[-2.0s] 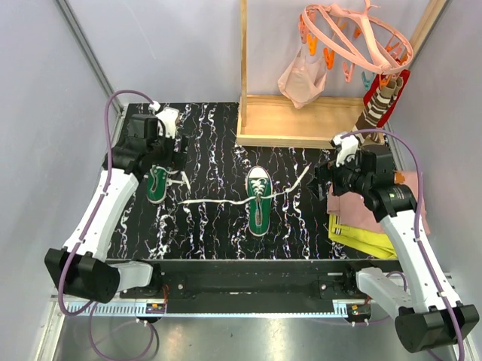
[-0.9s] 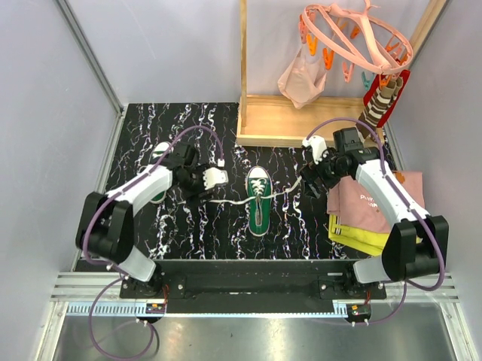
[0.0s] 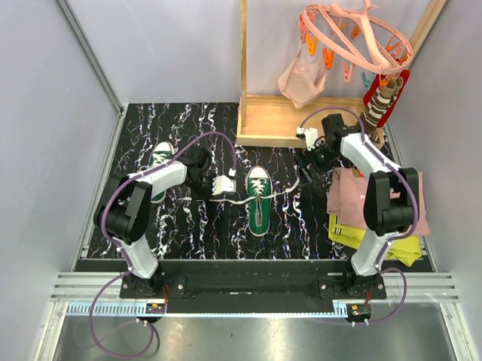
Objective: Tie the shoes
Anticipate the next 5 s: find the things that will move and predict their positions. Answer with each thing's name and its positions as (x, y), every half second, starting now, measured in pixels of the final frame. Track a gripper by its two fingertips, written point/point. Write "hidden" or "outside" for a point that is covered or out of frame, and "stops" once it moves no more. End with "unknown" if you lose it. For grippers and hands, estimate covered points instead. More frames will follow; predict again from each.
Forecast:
white shoelace: (255, 193) (255, 193) (255, 193) (255, 192) (252, 190) (247, 193) (247, 193) (244, 191) stops
left gripper: (200, 202)/(201, 198) (203, 200)/(203, 197) (205, 200)/(206, 197) (210, 197)/(211, 194) (213, 198)/(214, 195) (226, 213)/(227, 210) (232, 217)/(232, 210) (224, 177)/(230, 171) (223, 173)/(228, 169) (222, 172)/(226, 169) (221, 171)/(224, 169)
right gripper: (308, 182)/(297, 164) (306, 174)/(298, 163) (303, 175)/(298, 169) (300, 174)/(297, 172) (275, 152)/(273, 149) (227, 176)/(225, 174) (236, 177)/(229, 174) (270, 168)/(259, 164) (255, 183)/(245, 177) (239, 196)/(229, 190) (230, 201)/(223, 196)

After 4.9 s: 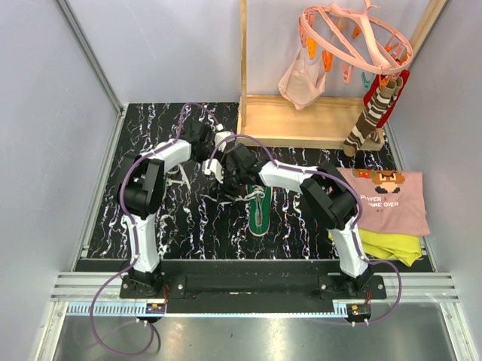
white shoelace: (244, 190) (244, 190) (245, 189) (245, 188) (249, 191) (249, 198) (250, 204) stops
left gripper: (221, 171)/(224, 169) (221, 171)/(224, 169) (222, 173)/(224, 171) (222, 175)/(224, 172) (219, 188)/(223, 185) (213, 203)/(219, 198) (206, 217)/(216, 211) (220, 207)/(229, 201) (239, 194)/(248, 188) (250, 193)/(256, 188) (253, 193)/(256, 190)
right gripper: (231, 201)/(223, 196) (227, 201)/(223, 198) (230, 197)/(227, 195) (236, 191)/(233, 189) (252, 195)/(249, 192) (268, 201)/(265, 199) (285, 207)/(282, 205) stops

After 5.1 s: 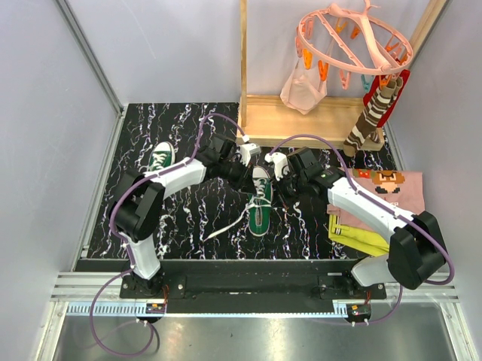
left gripper: (254, 193)/(256, 190) (255, 191)/(257, 189) (255, 189)/(257, 187) (255, 189)/(257, 187) (255, 189)/(258, 187) (237, 190)/(244, 186) (225, 192)/(235, 188) (237, 196)/(244, 190) (247, 192)/(251, 187) (246, 184)/(248, 181) (241, 181)/(243, 179)
right gripper: (286, 208)/(283, 206) (284, 205)/(281, 203) (283, 201)/(280, 200) (284, 203)/(280, 201) (276, 199)/(272, 197) (274, 199)/(269, 197) (273, 200)/(267, 197) (273, 200)/(267, 197) (273, 200)/(267, 197) (277, 201)/(265, 194) (269, 208)/(254, 202)

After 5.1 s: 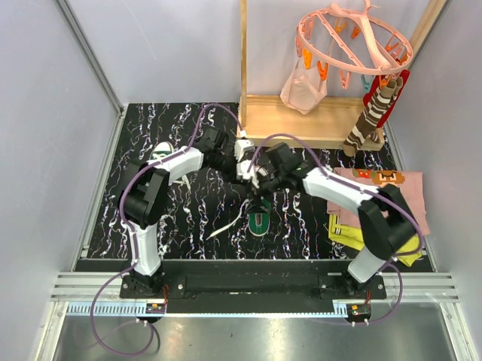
white shoelace: (249, 201) (249, 201) (248, 201) (255, 190) (257, 189) (255, 189) (254, 190) (252, 191) (253, 194) stops
left gripper: (240, 182)/(242, 180) (240, 181)/(242, 178) (240, 180)/(242, 178) (238, 179)/(240, 177) (223, 173)/(225, 171) (206, 171)/(208, 168) (189, 173)/(191, 171) (179, 179)/(182, 176) (184, 192)/(188, 187) (191, 202)/(199, 196) (197, 194)/(206, 186)
right gripper: (264, 211)/(250, 207) (241, 229)/(231, 225) (234, 227)/(230, 225) (262, 186)/(259, 184) (290, 200)/(288, 198) (308, 203)/(306, 201) (313, 208)/(311, 206) (313, 212)/(311, 209) (309, 214)/(304, 208) (304, 215)/(294, 202) (308, 209)/(295, 195)

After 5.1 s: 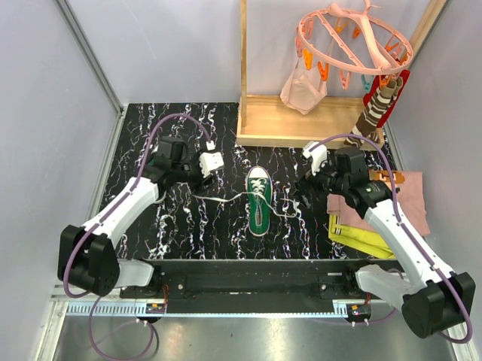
left gripper: (197, 193)/(206, 185) (222, 197)/(228, 189) (230, 198)/(236, 190) (237, 199)/(241, 191) (240, 198)/(242, 193) (240, 194)/(243, 192) (243, 194)/(245, 192) (247, 195)/(249, 192) stops
right gripper: (308, 208)/(295, 194) (307, 212)/(294, 198) (308, 216)/(294, 201) (309, 217)/(294, 202) (309, 217)/(294, 202) (309, 217)/(295, 202) (310, 217)/(295, 202) (308, 214)/(293, 201) (306, 211)/(294, 200) (305, 208)/(297, 201) (298, 196)/(295, 194)

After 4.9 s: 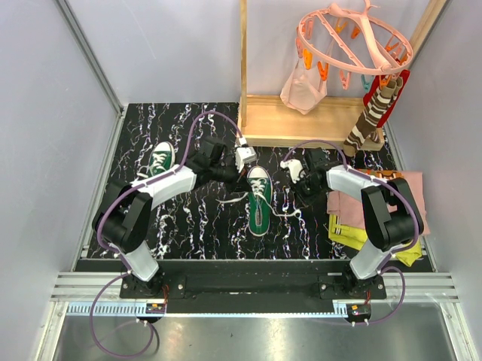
white shoelace: (258, 196) (257, 190) (254, 190) (252, 190) (252, 190) (252, 191) (252, 192) stops
left gripper: (249, 192)/(251, 190) (249, 194)/(251, 192) (248, 196)/(250, 193) (247, 198)/(249, 195) (246, 199)/(249, 197) (247, 197)/(249, 195) (246, 194)/(249, 192) (246, 193)/(249, 191) (236, 192)/(238, 189) (215, 185)/(222, 181) (228, 189)/(233, 183)
right gripper: (303, 207)/(300, 204) (286, 170)/(284, 168) (252, 154)/(250, 152) (242, 165)/(239, 163) (235, 169)/(231, 165) (255, 177)/(247, 174) (259, 189)/(251, 186) (257, 192)/(252, 190) stops

